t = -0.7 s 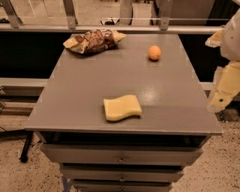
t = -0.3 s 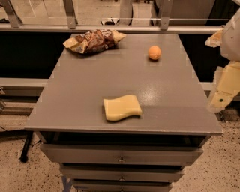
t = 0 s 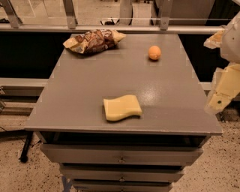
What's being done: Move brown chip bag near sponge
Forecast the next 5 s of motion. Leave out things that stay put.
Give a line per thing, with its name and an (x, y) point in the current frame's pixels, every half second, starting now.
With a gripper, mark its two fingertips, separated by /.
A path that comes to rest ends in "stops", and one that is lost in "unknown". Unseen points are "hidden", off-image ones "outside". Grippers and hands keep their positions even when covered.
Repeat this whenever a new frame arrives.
robot gripper: (211, 111)/(205, 45) (189, 101)/(194, 40) (179, 93)/(187, 36) (168, 88)/(177, 34) (149, 77)/(159, 30) (126, 62)/(137, 26) (116, 55)/(126, 24) (111, 53)/(122, 23) (106, 51)/(117, 22) (98, 50)/(108, 22) (96, 45)/(103, 26)

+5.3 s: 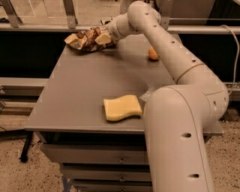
brown chip bag: (92, 39) (93, 39) (94, 39) (95, 39) (97, 40) (102, 45) (109, 55) (110, 63) (107, 71) (108, 79) (109, 81)
robot gripper: (96, 41)/(101, 29) (100, 36)/(102, 30) (101, 32)/(103, 28) (101, 30)/(103, 26) (102, 28)/(103, 25) (106, 32)/(108, 29) (114, 41)/(116, 38) (116, 49)/(118, 46) (113, 57)/(115, 53) (117, 66)/(118, 62) (121, 71)/(127, 61)

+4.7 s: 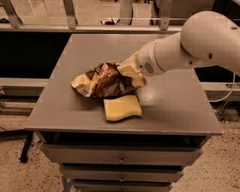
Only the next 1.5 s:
robot gripper: (118, 69)/(120, 65) (122, 73)/(131, 59) (127, 77)/(142, 54) (130, 80)/(149, 50)

